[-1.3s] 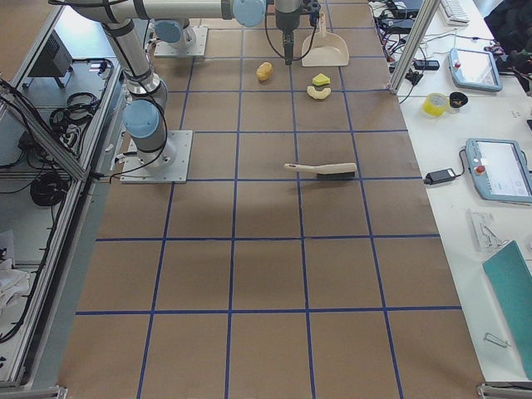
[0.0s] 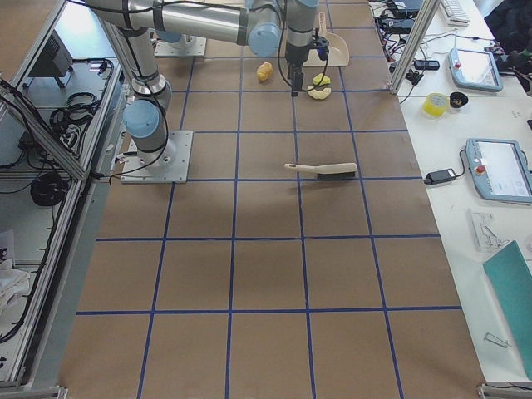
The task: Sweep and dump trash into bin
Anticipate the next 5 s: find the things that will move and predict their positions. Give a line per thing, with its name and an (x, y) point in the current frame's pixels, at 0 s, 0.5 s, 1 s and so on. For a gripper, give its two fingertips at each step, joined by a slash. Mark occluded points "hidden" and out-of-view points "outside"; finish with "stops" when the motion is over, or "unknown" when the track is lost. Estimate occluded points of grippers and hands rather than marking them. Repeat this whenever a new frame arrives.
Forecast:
beige hand brush with black bristles: (325, 170) (325, 170) (325, 170) (325, 170) (325, 170) (327, 167) (327, 153) (322, 129) (317, 105) (316, 97) (315, 91)
robot's left gripper: outside outside outside outside (312, 9)/(329, 8) (313, 18)/(330, 18) (313, 21)/(329, 20) (311, 23)/(328, 23) (311, 25)/(324, 25) (317, 23)/(323, 23) (319, 26)/(326, 26)
robot's right gripper: (290, 78)/(293, 94) (302, 123)/(307, 140) (304, 152)/(311, 170) (293, 158)/(298, 176) (292, 163)/(295, 175) (293, 167)/(295, 172) (295, 153)/(296, 158) (292, 118)/(291, 122) (285, 96)/(283, 99) (283, 87)/(282, 91) (284, 81)/(282, 85)

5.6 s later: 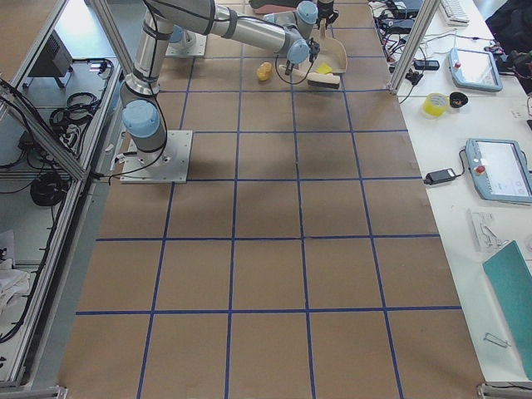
beige hand brush with black bristles: (315, 78) (316, 61) (316, 67) (316, 72) (314, 72) (310, 69) (297, 68) (266, 71) (248, 71) (238, 70) (246, 65)
beige dustpan: (323, 53) (324, 53) (324, 53) (325, 53) (325, 53) (324, 54) (321, 53) (312, 50) (289, 48) (272, 48) (269, 51)
yellow sponge piece: (323, 69) hidden hidden (327, 60) (328, 59) (329, 58) (327, 56) (318, 53) (296, 52) (279, 51) (276, 51)
pale curved peel: hidden (322, 76) (323, 74) (325, 72) (325, 69) (325, 65) (322, 61) (313, 59) (290, 58) (273, 57) (269, 57)
robot's left gripper: (319, 28)/(325, 28) (319, 28)/(326, 28) (319, 29)/(326, 28) (320, 28)/(326, 28) (320, 30)/(326, 29) (320, 30)/(326, 30) (320, 29)/(326, 29) (311, 25)/(317, 25) (293, 21)/(299, 22) (272, 22)/(278, 23) (268, 26)/(274, 26)
robot's right gripper: (288, 70)/(286, 74) (288, 47)/(288, 51) (292, 54)/(292, 58) (292, 66)/(290, 70) (291, 56)/(289, 60) (290, 49)/(288, 53) (272, 55)/(270, 58) (245, 52)/(241, 54) (227, 44)/(222, 45) (219, 47)/(215, 48) (219, 49)/(216, 51)

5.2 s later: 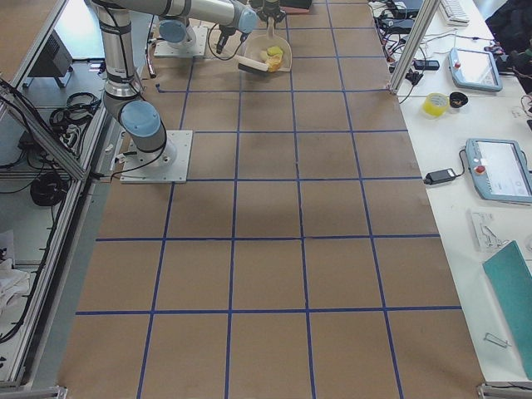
beige hand brush with black bristles: (249, 63) (258, 56) (269, 68) (280, 82) (296, 100) (319, 125) (331, 154) (332, 168) (326, 169) stops
beige dustpan: (269, 52) (269, 52) (275, 46) (282, 40) (289, 27) (293, 7) hidden hidden hidden hidden hidden
orange bread roll: (273, 63) (283, 56) (290, 50) (296, 44) (303, 31) (310, 12) hidden hidden hidden hidden hidden
yellow sponge piece: (274, 52) (266, 48) (272, 43) (279, 39) (285, 26) (288, 5) hidden hidden hidden hidden hidden
pale curved peel: (268, 57) hidden hidden hidden hidden (289, 12) hidden hidden hidden hidden hidden
robot's left gripper: (268, 27)/(274, 27) (269, 26)/(275, 27) (272, 25)/(278, 25) (276, 19)/(283, 20) outside outside outside outside outside outside outside
robot's right gripper: (221, 49)/(220, 53) (229, 55)/(230, 58) (230, 57)/(230, 61) (242, 64)/(241, 67) (273, 93)/(271, 97) (297, 127)/(297, 131) (304, 159)/(304, 164) (303, 165)/(303, 170) (301, 160)/(303, 173) (307, 146)/(309, 163) (298, 116)/(300, 134)

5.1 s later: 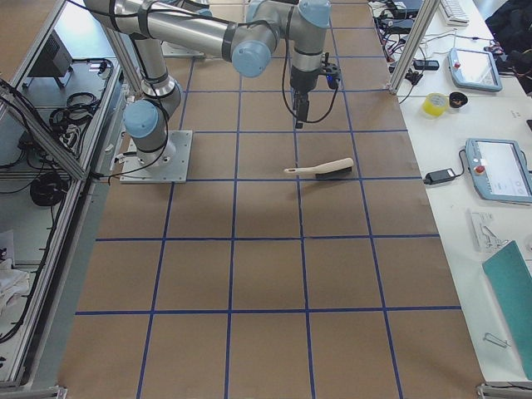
beige dustpan: hidden hidden hidden hidden hidden hidden hidden (313, 36) (316, 40) (319, 44) (321, 45)
robot's left gripper: outside outside outside outside outside outside (312, 4)/(318, 3) (314, 12)/(320, 12) (316, 20)/(323, 20) (318, 23)/(324, 23) (317, 25)/(323, 25)
robot's right gripper: (297, 112)/(299, 129) (288, 67)/(288, 83) (301, 39)/(296, 58) (310, 40)/(305, 58) (308, 44)/(304, 62) stops

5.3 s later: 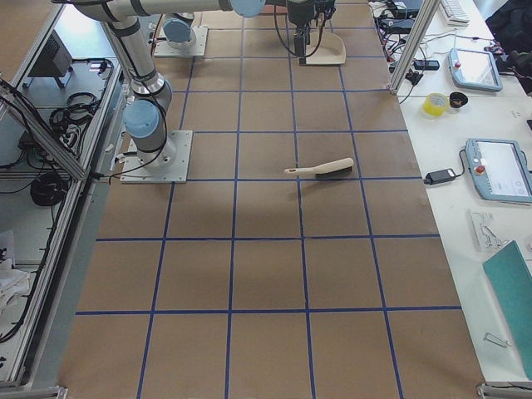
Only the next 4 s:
robot's left gripper: (317, 26)/(323, 26) (315, 25)/(322, 25) (313, 24)/(321, 24) (319, 8)/(328, 9) outside outside outside outside outside

